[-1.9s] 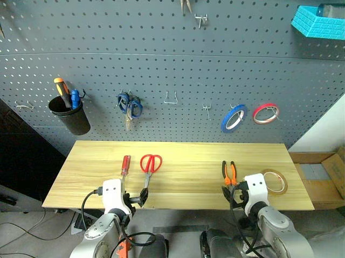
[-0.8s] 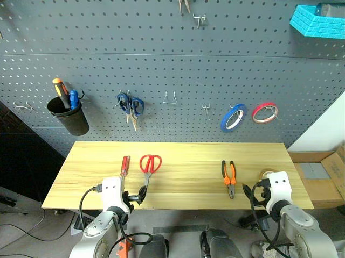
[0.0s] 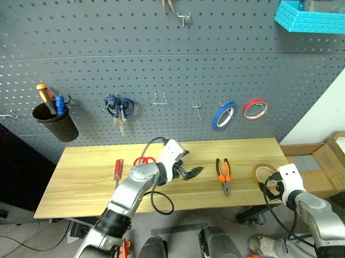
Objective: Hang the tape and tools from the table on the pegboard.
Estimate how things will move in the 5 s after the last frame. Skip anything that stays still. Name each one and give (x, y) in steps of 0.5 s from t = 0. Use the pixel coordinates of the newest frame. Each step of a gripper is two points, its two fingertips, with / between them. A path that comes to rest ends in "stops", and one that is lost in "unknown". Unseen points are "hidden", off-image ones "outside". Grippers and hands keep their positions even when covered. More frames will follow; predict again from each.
yellow tape roll: (267, 176) (259, 163) (261, 160) (262, 159) (262, 168) (231, 132) (212, 114) (207, 118) (200, 114) (195, 108) (194, 105)
orange and black pliers: (224, 176) (218, 166) (219, 163) (219, 163) (221, 163) (225, 170) (227, 175) (226, 176) (226, 173) (225, 168) (229, 164)
red-handled scissors: (143, 173) (134, 170) (134, 166) (133, 166) (134, 167) (142, 168) (147, 170) (146, 170) (144, 168) (141, 166) (139, 164)
red-handled screwdriver: (117, 180) (107, 181) (106, 177) (105, 176) (107, 178) (114, 177) (119, 177) (120, 177) (118, 176) (114, 175) (111, 174)
left gripper: (189, 152)/(204, 168) (223, 156)/(231, 180) (214, 156)/(222, 178) (214, 155)/(223, 177) (201, 159)/(210, 180) (174, 148)/(190, 163) (158, 141)/(178, 152) (165, 150)/(183, 164) (171, 162)/(183, 182) (172, 169)/(181, 192) (170, 171)/(180, 193)
right gripper: (258, 183)/(281, 175) (246, 169)/(267, 161) (243, 163)/(264, 156) (251, 161)/(261, 157) (251, 177)/(258, 173) (218, 143)/(225, 138) (198, 126)/(205, 121) (200, 146)/(213, 137) (213, 162)/(230, 154) (219, 166)/(237, 160) (224, 162)/(241, 157)

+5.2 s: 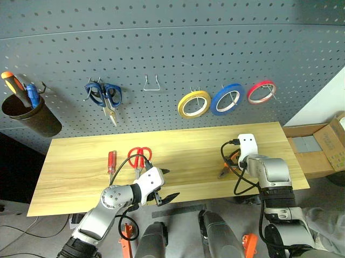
yellow tape roll: (194, 104) (196, 104) (198, 105) (202, 106) (205, 107) (204, 108) (198, 106) (200, 105) (203, 104) stops
orange and black pliers: (232, 162) (231, 163) (231, 164) (235, 166) (239, 167) (241, 168) (234, 170) (235, 167) (235, 163) stops
red-handled screwdriver: (111, 174) (111, 173) (112, 173) (115, 171) (117, 170) (116, 170) (111, 173) (112, 172) (113, 171) (114, 171) (115, 170)
left gripper: (170, 171)/(180, 193) (170, 171)/(180, 192) (171, 171)/(181, 193) (171, 172)/(181, 194) (171, 172)/(181, 194) (170, 171)/(181, 193) (171, 169)/(182, 191) (172, 168)/(182, 190) (173, 167)/(184, 189) stops
right gripper: (228, 159)/(243, 155) (226, 159)/(240, 157) (225, 160)/(240, 158) (228, 158)/(242, 159) (233, 156)/(246, 160) (237, 154)/(249, 160) (220, 159)/(238, 160) (220, 166)/(233, 160) (223, 173)/(230, 159) (225, 169)/(234, 156) (232, 173)/(240, 160)

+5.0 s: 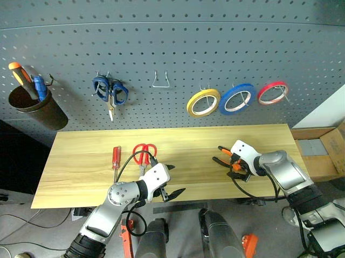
yellow tape roll: (203, 103) (203, 102) (203, 102) (203, 102) (203, 102) (201, 101) (203, 102) (203, 106) (203, 110) (204, 110) (208, 109)
orange and black pliers: (234, 163) (233, 161) (232, 159) (232, 159) (232, 159) (223, 154) (191, 139) (173, 102) (169, 54) (166, 45) (168, 74)
left gripper: (175, 167)/(186, 188) (174, 170)/(185, 193) (174, 170)/(185, 193) (174, 170)/(185, 193) (175, 169)/(186, 191) (175, 169)/(186, 190) (159, 165)/(179, 179) (134, 149)/(161, 158) (108, 131)/(137, 136) (125, 119)/(151, 126) (123, 116)/(150, 123)
right gripper: (232, 173)/(240, 160) (235, 170)/(243, 158) (226, 165)/(235, 153) (222, 161)/(231, 152) (222, 160)/(230, 152) (214, 156)/(222, 146) (181, 139)/(195, 130) (161, 100)/(182, 92) (155, 50)/(182, 42) (151, 39)/(178, 34) (156, 71)/(177, 64)

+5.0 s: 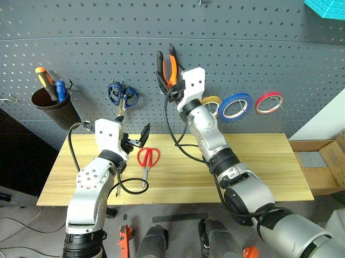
red-handled scissors: (147, 165) (147, 165) (147, 166) (146, 165) (146, 165) (143, 166) (138, 163) (125, 140) (112, 115) (113, 110) (119, 104)
left gripper: (123, 116)/(150, 123) (121, 128)/(148, 134) (119, 149)/(148, 152) (124, 158)/(149, 161) (130, 167)/(150, 170) (135, 172)/(144, 174) (133, 172)/(136, 172) (117, 151)/(122, 153) (107, 127)/(113, 128) (109, 125)/(125, 128) (95, 158)/(123, 159)
right gripper: (156, 71)/(177, 64) (168, 94)/(190, 80) (182, 138)/(198, 114) (183, 164)/(192, 138) (183, 190)/(186, 161) (185, 189)/(187, 160) (188, 182)/(193, 152) (188, 163)/(199, 133) (179, 140)/(193, 110) (177, 137)/(192, 109) (176, 164)/(184, 133)

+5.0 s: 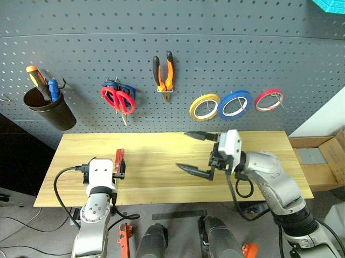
yellow tape roll: (205, 107) (205, 104) (206, 101) (208, 100) (209, 101) (209, 104) (210, 104) (209, 104) (205, 103) stops
orange and black pliers: (164, 77) (163, 73) (162, 68) (164, 65) (166, 65) (170, 71) (169, 71) (169, 71) (165, 71) stops
red-handled scissors: (119, 104) (117, 99) (115, 96) (114, 94) (116, 93) (119, 95) (116, 96) (119, 96) (119, 96) (118, 96) (116, 99)
red-handled screwdriver: (118, 170) (117, 168) (116, 167) (109, 161) (92, 142) (55, 80) (33, 45) (23, 42) (36, 75) (52, 89) (57, 93)
left gripper: (95, 158)/(123, 159) (95, 158)/(121, 158) (108, 158)/(121, 158) (106, 157)/(112, 157) (89, 137)/(96, 139) (48, 66)/(64, 68) (21, 29)/(39, 32) (10, 28)/(27, 30) (22, 69)/(41, 68) (23, 74)/(66, 76) (78, 95)/(121, 102)
right gripper: (176, 164)/(184, 133) (160, 173)/(165, 141) (158, 174)/(163, 142) (158, 167)/(165, 135) (154, 150)/(167, 120) (138, 115)/(159, 88) (130, 99)/(155, 74) (130, 99)/(154, 74) (132, 100)/(155, 75) (143, 107)/(166, 82) (191, 132)/(213, 110)

